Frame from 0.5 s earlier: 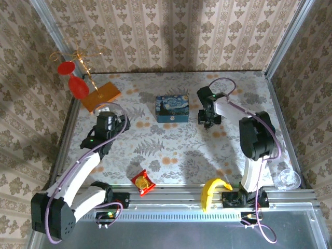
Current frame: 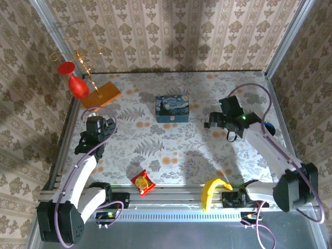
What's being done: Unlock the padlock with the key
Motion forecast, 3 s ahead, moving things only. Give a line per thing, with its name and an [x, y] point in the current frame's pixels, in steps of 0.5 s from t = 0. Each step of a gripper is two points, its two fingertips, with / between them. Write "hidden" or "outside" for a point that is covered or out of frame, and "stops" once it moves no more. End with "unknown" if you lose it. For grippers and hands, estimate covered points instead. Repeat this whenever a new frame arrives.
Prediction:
robot's left gripper: [91, 131]/[109, 123] [87, 128]/[106, 122] [95, 121]/[114, 119] [103, 116]/[120, 118] stops
robot's right gripper: [215, 119]/[234, 121] [224, 125]/[243, 128] [224, 117]/[244, 118] [226, 118]/[245, 119] [225, 117]/[243, 118] [221, 114]/[238, 114] [220, 115]/[238, 114]

